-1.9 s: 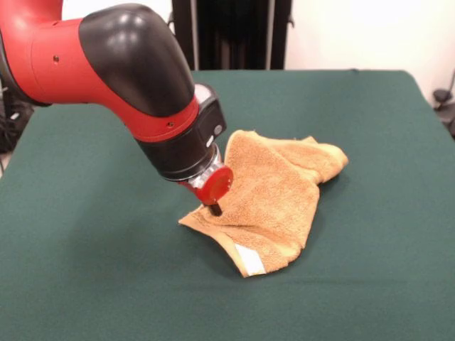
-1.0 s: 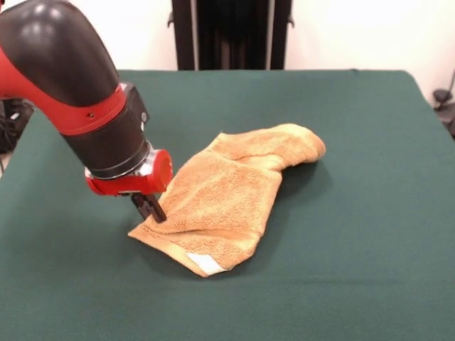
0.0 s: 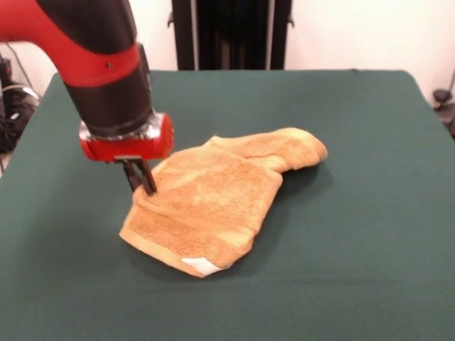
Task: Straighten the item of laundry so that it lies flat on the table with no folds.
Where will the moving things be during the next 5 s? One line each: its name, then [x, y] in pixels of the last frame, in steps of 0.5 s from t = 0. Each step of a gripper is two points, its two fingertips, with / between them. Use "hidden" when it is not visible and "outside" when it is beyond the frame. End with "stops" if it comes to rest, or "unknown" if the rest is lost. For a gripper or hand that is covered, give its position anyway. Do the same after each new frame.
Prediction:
orange towel: [217, 198] [191, 193] [166, 185] [163, 185] [176, 191] [184, 192] [189, 185] [191, 174] [200, 156] [220, 159] [254, 190]
gripper: [147, 195]/[147, 195] [110, 169]/[110, 169] [69, 135]/[69, 135] [104, 145]/[104, 145] [158, 165]/[158, 165] [142, 163]/[142, 163] [164, 147]/[164, 147] [167, 114]/[167, 114] [177, 79]/[177, 79] [223, 80]/[223, 80] [281, 129]/[281, 129]

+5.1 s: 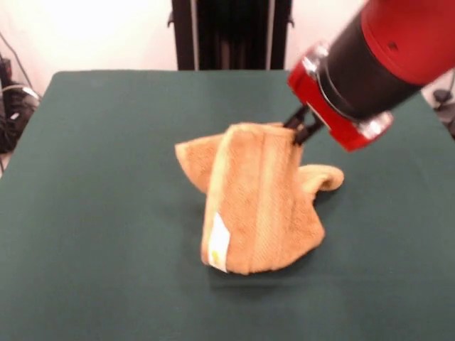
orange towel: [258, 195] [262, 208] [262, 210] [262, 212] [258, 221] [256, 227] [245, 232] stops
gripper: [285, 133]/[285, 133] [306, 167]/[306, 167] [313, 177]/[313, 177] [319, 187]/[319, 187] [318, 231]/[294, 205] [246, 246]/[227, 221] [126, 235]/[109, 214] [72, 241]/[53, 226] [69, 249]/[50, 236] [77, 252]/[68, 241] [124, 253]/[119, 244]

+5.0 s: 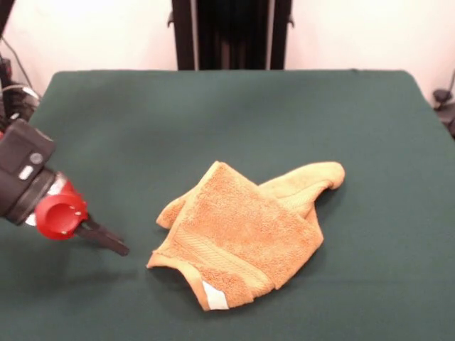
orange towel: [245, 232] [245, 232] [246, 232] [248, 233] [265, 240] [280, 244] [286, 244] [284, 238] [281, 225] [277, 214] [276, 220]
gripper: [116, 254]/[111, 244] [177, 244]/[171, 237] [191, 243]/[183, 236] [197, 242]/[189, 236] [225, 261]/[217, 255] [253, 278]/[253, 278] [261, 278]/[261, 278] [266, 253]/[266, 253] [277, 200]/[277, 200] [280, 176]/[280, 176] [258, 188]/[258, 188]

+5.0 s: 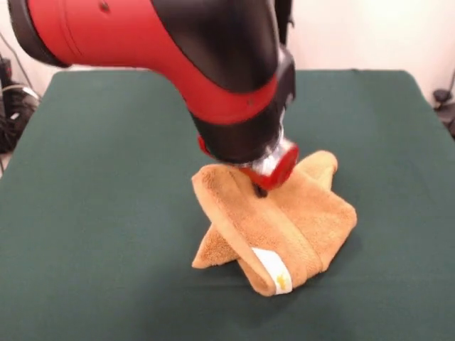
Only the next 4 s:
orange towel: [276, 221] [289, 231] [333, 240] [376, 245] [399, 243] [331, 248] [208, 246] [149, 245] [145, 248]
gripper: [255, 193]/[255, 193] [263, 228]/[263, 228] [311, 233]/[311, 233] [357, 234]/[357, 234] [383, 234]/[383, 234] [331, 252]/[331, 252] [139, 258]/[139, 258] [65, 245]/[65, 245] [77, 256]/[77, 256]

